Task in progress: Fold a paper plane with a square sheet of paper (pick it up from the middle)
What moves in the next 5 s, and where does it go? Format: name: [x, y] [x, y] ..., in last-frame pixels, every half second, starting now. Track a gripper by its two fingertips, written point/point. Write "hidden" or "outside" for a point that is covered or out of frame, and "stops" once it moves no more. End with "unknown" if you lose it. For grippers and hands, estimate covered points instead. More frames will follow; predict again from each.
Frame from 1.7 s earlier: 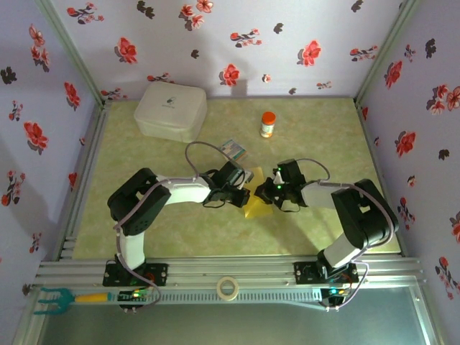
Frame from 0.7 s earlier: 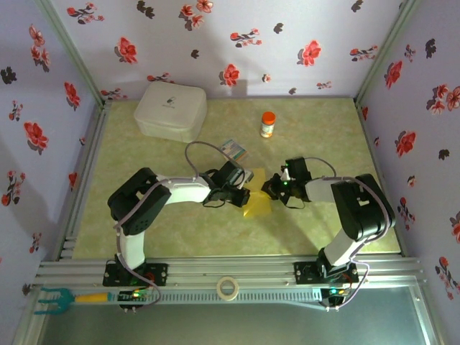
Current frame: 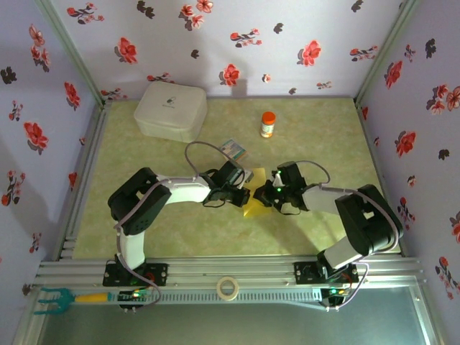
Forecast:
robot's left gripper: [247, 198]/[247, 198] [245, 198]/[247, 198] [245, 192]/[246, 193] [252, 210]/[252, 210] [254, 210]/[254, 210] [252, 212]/[252, 212] [247, 217]/[247, 217] [252, 205]/[252, 205] stops
robot's right gripper: [254, 197]/[254, 197] [254, 202]/[254, 202] [254, 202]/[254, 202] [254, 201]/[254, 202] [254, 201]/[255, 201] [255, 201]/[255, 201] [255, 201]/[255, 201] [255, 201]/[256, 201] [255, 201]/[255, 201] [259, 196]/[259, 197] [268, 185]/[268, 185]

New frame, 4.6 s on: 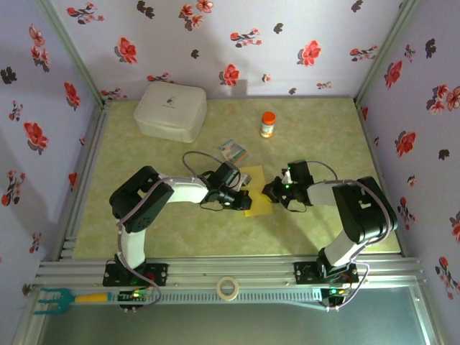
robot's left gripper: [251, 208]/[251, 208] [250, 208]/[250, 208] [249, 209]/[249, 209] [248, 210]/[248, 210] [250, 207]/[250, 207] [253, 206]/[253, 206] [247, 212]/[248, 212] [242, 217]/[243, 218] [249, 199]/[249, 199] [247, 202]/[247, 202] [247, 202]/[247, 202]
robot's right gripper: [262, 193]/[262, 194] [265, 184]/[265, 184] [265, 190]/[265, 191] [260, 187]/[260, 188] [260, 194]/[260, 194] [260, 194]/[260, 194] [260, 194]/[260, 194] [260, 194]/[260, 194] [259, 191]/[261, 193] [263, 199]/[270, 204] [259, 210]/[267, 216]

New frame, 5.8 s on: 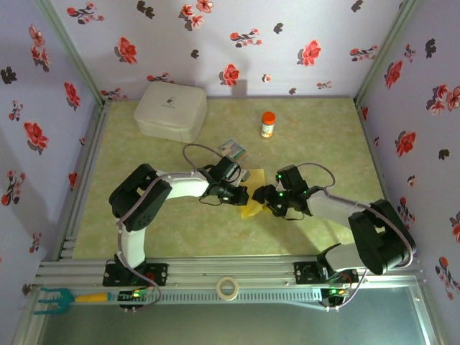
yellow paper sheet: [253, 193] [254, 192] [254, 192] [252, 191] [255, 191] [257, 189] [264, 188] [283, 191] [272, 183] [260, 196] [259, 196]
robot's left gripper: [247, 203]/[247, 203] [247, 202]/[247, 202] [247, 202]/[247, 202] [242, 185]/[260, 186] [237, 165]/[256, 157] [236, 154]/[254, 143] [230, 161]/[248, 151] [194, 171]/[217, 168] [166, 169]/[191, 164] [166, 178]/[189, 169] [188, 183]/[210, 174]
robot's right gripper: [254, 199]/[264, 207] [257, 191]/[264, 198] [259, 192]/[263, 196] [261, 193]/[261, 193] [265, 192]/[265, 192] [267, 190]/[267, 190] [272, 188]/[272, 188] [286, 183]/[287, 183] [274, 184]/[274, 183] [246, 185]/[260, 185] [270, 192]/[274, 195]

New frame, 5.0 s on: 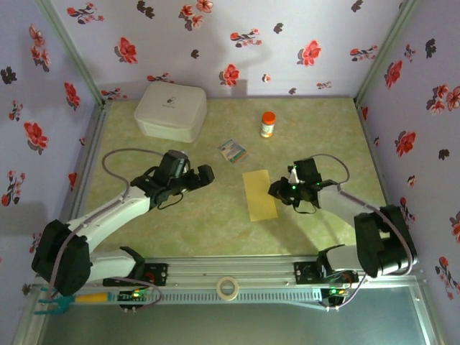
yellow paper sheet: [259, 196] [259, 196] [260, 196] [260, 196] [258, 195] [258, 195] [258, 195] [258, 195] [257, 194] [251, 194] [245, 195]
robot's left gripper: [189, 183]/[210, 174] [202, 178]/[219, 171] [220, 184]/[230, 180] [234, 192]/[243, 188] [240, 193]/[246, 190] [244, 194]/[249, 192] [245, 196]/[249, 194] [246, 196]/[251, 194] [247, 196]/[247, 196] [238, 194]/[238, 194] [235, 195]/[235, 195]
robot's right gripper: [270, 193]/[273, 195] [266, 195]/[268, 197] [267, 195]/[269, 197] [268, 200]/[269, 200] [267, 199]/[267, 199] [267, 199]/[267, 199] [267, 199]/[267, 199] [267, 199]/[267, 199] [267, 198]/[268, 199] [253, 193]/[262, 195] [235, 224]/[245, 211]

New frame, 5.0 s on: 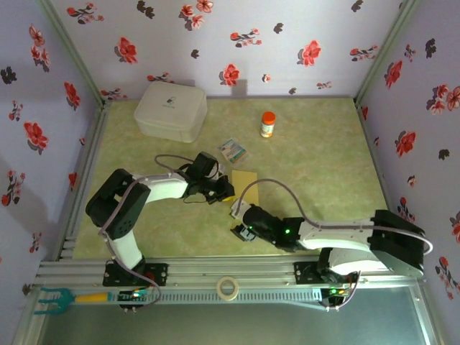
robot's left gripper: [235, 195]/[235, 195] [235, 195]/[235, 195] [235, 195]/[235, 195] [235, 195]/[235, 195] [234, 196]/[236, 195] [219, 181]/[229, 177] [232, 172]/[236, 171] [241, 185]/[242, 185] [241, 190]/[241, 190] stops
robot's right gripper: [235, 224]/[245, 211] [238, 217]/[245, 206] [241, 212]/[244, 208] [241, 214]/[245, 209] [243, 212]/[243, 211] [240, 207]/[240, 207] [235, 215]/[236, 215] [238, 217]/[238, 216] [242, 217]/[243, 217] [248, 212]/[248, 212] [250, 212]/[250, 212]

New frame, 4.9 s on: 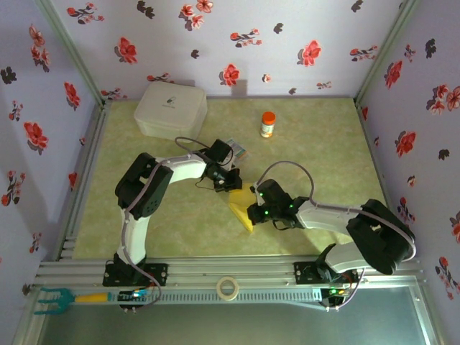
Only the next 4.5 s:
robot's left gripper: [241, 190]/[241, 190] [241, 190]/[241, 190] [241, 190]/[241, 190] [241, 190]/[241, 190] [234, 185]/[240, 184] [231, 189]/[232, 189] [240, 202]/[240, 202] [241, 205]/[241, 205] [238, 209]/[238, 209] [239, 209]/[239, 209]
robot's right gripper: [250, 212]/[250, 212] [250, 213]/[250, 213] [250, 213]/[250, 213] [249, 213]/[250, 213] [249, 212]/[249, 212] [248, 211]/[248, 211] [247, 211]/[248, 211] [247, 211]/[248, 211] [247, 211]/[248, 211] [245, 202]/[251, 202]

